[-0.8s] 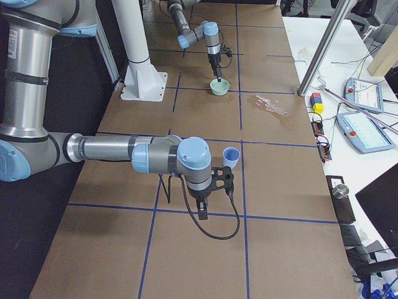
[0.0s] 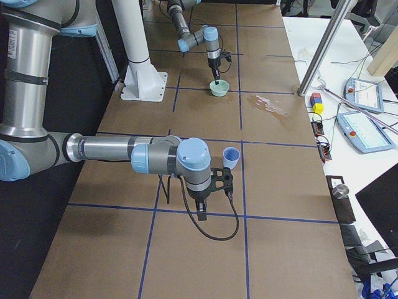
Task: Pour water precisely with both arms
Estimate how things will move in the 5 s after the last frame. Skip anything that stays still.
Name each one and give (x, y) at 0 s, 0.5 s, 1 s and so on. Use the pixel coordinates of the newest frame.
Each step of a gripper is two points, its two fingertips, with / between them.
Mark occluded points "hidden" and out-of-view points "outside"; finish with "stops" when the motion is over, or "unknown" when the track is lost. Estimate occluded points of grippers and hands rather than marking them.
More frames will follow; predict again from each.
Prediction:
light green bowl: (220, 87) (221, 85) (224, 78) (229, 62) (229, 47) (227, 32) (226, 31) (225, 30) (224, 31) (222, 34) (221, 37)
robot's left gripper: (219, 85)/(219, 85) (219, 84)/(219, 85) (223, 77)/(223, 78) (229, 61)/(229, 61) (231, 44)/(231, 44) (229, 31)/(229, 32) (225, 25)/(225, 25) (227, 28)/(227, 29) (225, 32)/(225, 33) (223, 36)/(223, 36) (223, 36)/(223, 37)

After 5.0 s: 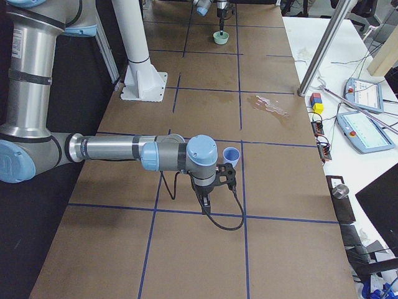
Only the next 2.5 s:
robot's left gripper: (223, 36)/(223, 37) (224, 31)/(223, 35) (230, 17)/(228, 21) outside/(226, 4) outside outside/(222, 0)

